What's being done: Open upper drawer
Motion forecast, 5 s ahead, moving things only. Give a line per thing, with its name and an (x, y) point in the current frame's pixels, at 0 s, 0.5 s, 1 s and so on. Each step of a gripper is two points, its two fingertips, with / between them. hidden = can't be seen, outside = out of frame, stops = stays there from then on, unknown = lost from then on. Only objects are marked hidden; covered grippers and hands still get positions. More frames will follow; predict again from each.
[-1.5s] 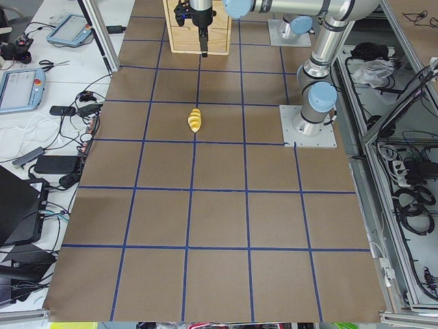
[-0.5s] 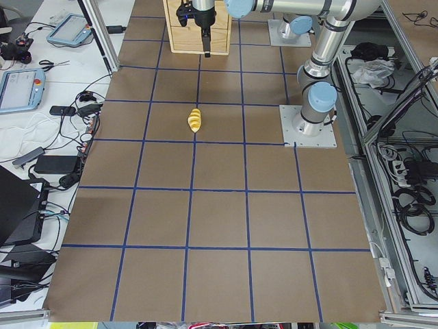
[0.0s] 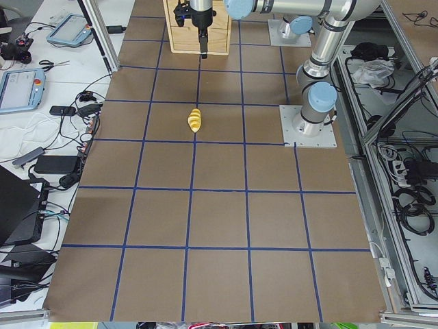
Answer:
gripper: (204, 58)/(204, 53) (202, 58)/(202, 53) (200, 57)/(201, 52) (198, 53)/(198, 49) (194, 40)/(195, 35) (193, 34)/(194, 30) (194, 32)/(195, 28) stops

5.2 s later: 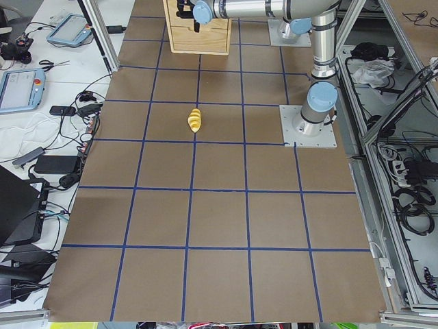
wooden drawer with black handle: (197, 5) (197, 6) (197, 7) (197, 9) (197, 10) (196, 12) (196, 13) (196, 15) (196, 17) (196, 19) (196, 21)
gripper: (196, 32)/(197, 28) (195, 33)/(196, 29) (194, 34)/(195, 30) (192, 36)/(193, 32) (191, 37)/(191, 33) (189, 39)/(190, 35) (189, 41)/(189, 37) (188, 43)/(189, 39) (186, 45)/(187, 41) (185, 47)/(186, 42) (184, 49)/(184, 44)

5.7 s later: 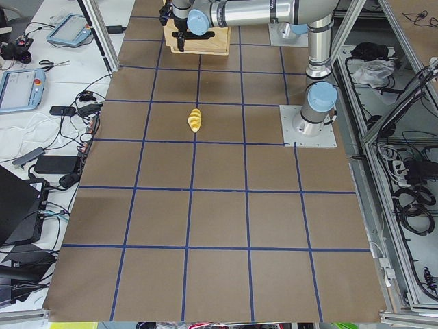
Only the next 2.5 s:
gripper: (181, 51)/(182, 47) (181, 52)/(182, 47) (182, 52)/(182, 47) (183, 47)/(184, 42) (189, 54)/(189, 49) (192, 59)/(192, 54)

